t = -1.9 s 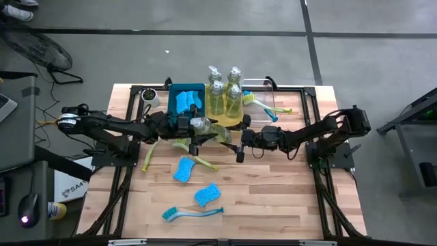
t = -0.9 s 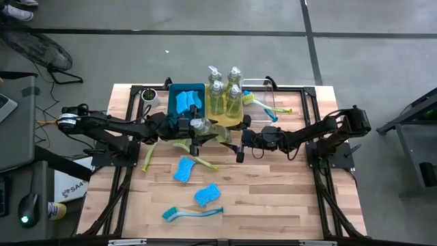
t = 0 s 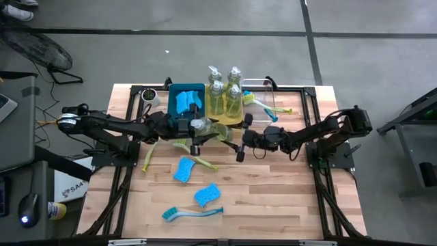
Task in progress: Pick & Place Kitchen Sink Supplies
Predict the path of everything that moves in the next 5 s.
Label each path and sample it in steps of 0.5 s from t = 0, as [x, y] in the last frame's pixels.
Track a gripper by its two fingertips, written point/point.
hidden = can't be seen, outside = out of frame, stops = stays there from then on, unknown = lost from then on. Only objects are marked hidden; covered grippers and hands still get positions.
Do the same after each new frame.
clear soap pump bottle: [213, 131] [214, 127] [214, 123] [213, 113] [213, 109] [215, 110] stops
robot's left gripper: [217, 118]/[218, 129] [219, 112]/[221, 122] [219, 110]/[221, 120] [213, 99]/[219, 107] [216, 95]/[221, 101] [220, 98]/[225, 104] [219, 98]/[224, 104] [218, 96]/[229, 107] [219, 96]/[229, 107] [211, 101]/[221, 114] [195, 124]/[201, 139]
robot's right gripper: [221, 139]/[224, 126] [221, 136]/[224, 122] [223, 137]/[228, 119] [235, 130]/[243, 114] [240, 135]/[249, 120] [241, 138]/[250, 123] [241, 139]/[250, 124] stops

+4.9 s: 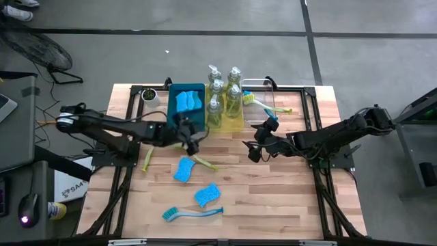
blue sponge: [184, 169] [184, 169] [184, 169] [184, 169] [184, 169] [184, 169] [183, 169] [182, 167] [182, 150] [182, 130] [183, 115]
robot's left gripper: [197, 121]/[203, 136] [183, 147]/[187, 162] [180, 151]/[188, 163] [177, 156]/[187, 165] [180, 158]/[187, 163] [181, 159]/[185, 162] [181, 160]/[182, 161] [182, 157]/[182, 157] [184, 145]/[184, 145] [187, 121]/[187, 121] [188, 96]/[188, 96]

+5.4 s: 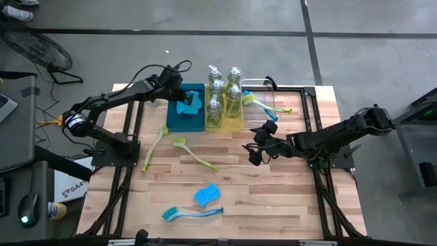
robot's left gripper: [185, 94]/[185, 94] [189, 96]/[189, 96] [190, 96]/[190, 96] [187, 95]/[194, 97] [184, 101]/[191, 104] [180, 107]/[187, 113] [177, 124]/[182, 130] [175, 130]/[179, 137] [174, 131]/[179, 138] [175, 131]/[179, 138] [172, 128]/[176, 135]
robot's right gripper: [242, 145]/[250, 131] [242, 145]/[250, 130] [242, 145]/[250, 131] [243, 146]/[250, 131] [243, 146]/[250, 131] [240, 151]/[245, 135] [222, 160]/[226, 143] [199, 167]/[202, 151] [199, 167]/[204, 153] [201, 166]/[205, 155] [203, 163]/[204, 159]

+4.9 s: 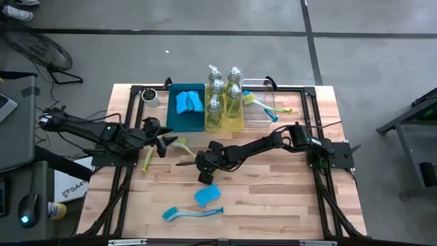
green dish brush: [194, 154] [195, 153] [203, 148] [221, 135] [247, 117] [265, 101] [261, 91] [260, 92] [259, 94] [258, 97] [258, 99]
robot's left gripper: [173, 129]/[177, 136] [171, 127]/[175, 135] [168, 124]/[171, 132] [177, 126]/[180, 135] [187, 131]/[190, 141] [187, 131]/[190, 141] [187, 132]/[190, 142] [187, 133]/[189, 142] [186, 130]/[188, 141] [186, 134]/[187, 145] [178, 136]/[177, 147]
robot's right gripper: [202, 164]/[205, 158] [205, 159]/[206, 157] [216, 161]/[217, 158] [228, 147]/[230, 144] [255, 135]/[257, 132] [273, 119]/[276, 117] [269, 108]/[271, 106] [269, 108]/[271, 106] [267, 107]/[269, 105] [269, 110]/[270, 108] [268, 112]/[270, 110]

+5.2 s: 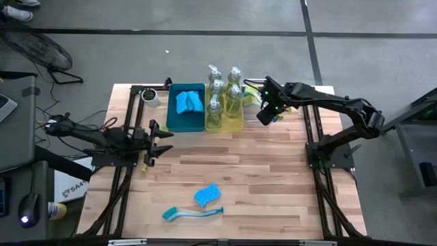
robot's left gripper: [173, 135]/[172, 146] [170, 134]/[169, 144] [170, 134]/[169, 145] [170, 134]/[169, 145] [166, 125]/[170, 131] [159, 130]/[165, 134] [153, 137]/[162, 140] [152, 141]/[160, 145] [150, 149]/[158, 153] [152, 152]/[156, 154] [153, 154]/[155, 154]
robot's right gripper: [267, 113]/[269, 111] [267, 111]/[270, 108] [264, 105]/[270, 99] [258, 126]/[262, 118] [256, 132]/[260, 123] [257, 125]/[262, 116] stops

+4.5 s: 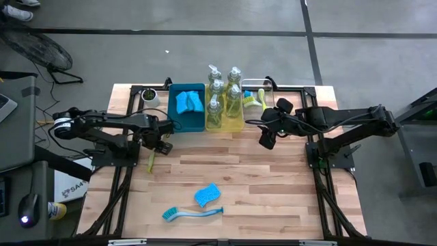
green dish brush: [156, 147] [156, 148] [155, 149] [157, 155] [172, 160] [193, 151] [208, 153] [221, 155] [225, 156] stops
robot's left gripper: [152, 152]/[156, 154] [153, 154]/[155, 154] [152, 151]/[154, 152] [152, 158]/[154, 159] [164, 167]/[166, 168] [195, 153]/[195, 155] [214, 153]/[214, 156] [224, 154]/[224, 156] [228, 155]/[228, 158] stops
robot's right gripper: [258, 126]/[263, 117] [258, 126]/[263, 117] [259, 126]/[263, 117] [259, 126]/[263, 117] [259, 126]/[264, 117] [260, 138]/[265, 129] [243, 154]/[246, 144] [242, 160]/[243, 149] [239, 164]/[240, 152] [228, 162]/[229, 151] [222, 164]/[222, 154]

